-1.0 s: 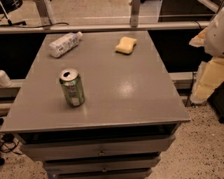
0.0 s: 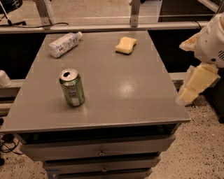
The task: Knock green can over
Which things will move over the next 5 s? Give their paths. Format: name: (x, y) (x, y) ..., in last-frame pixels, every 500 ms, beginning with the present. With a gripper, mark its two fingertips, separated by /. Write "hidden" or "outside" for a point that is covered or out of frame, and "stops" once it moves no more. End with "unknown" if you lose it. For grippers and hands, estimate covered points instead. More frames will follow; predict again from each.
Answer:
green can: (72, 88) (72, 88) (72, 88) (72, 88) (72, 88) (72, 88) (72, 88) (72, 88) (65, 92) (67, 86) (74, 74)
robot gripper: (180, 102)/(181, 47) (151, 108)/(158, 58) (128, 113)/(139, 69) (120, 112)/(133, 71) (120, 112)/(133, 70) (101, 111)/(115, 68) (82, 111)/(97, 70) (64, 113)/(79, 72) (54, 104)/(66, 80) (58, 96)/(66, 77) (66, 83)/(72, 66)

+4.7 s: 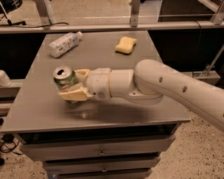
green can: (68, 85) (77, 68) (84, 67) (93, 75) (103, 84) (110, 88) stops
robot gripper: (59, 94)/(67, 76) (70, 78)/(75, 60) (79, 77)/(81, 59) (90, 86)/(89, 68) (102, 95)/(102, 77) (110, 100)/(109, 82) (110, 101)/(110, 82) (111, 103)/(110, 78) (113, 112)/(111, 66) (117, 105)/(113, 62) (125, 96)/(123, 53)

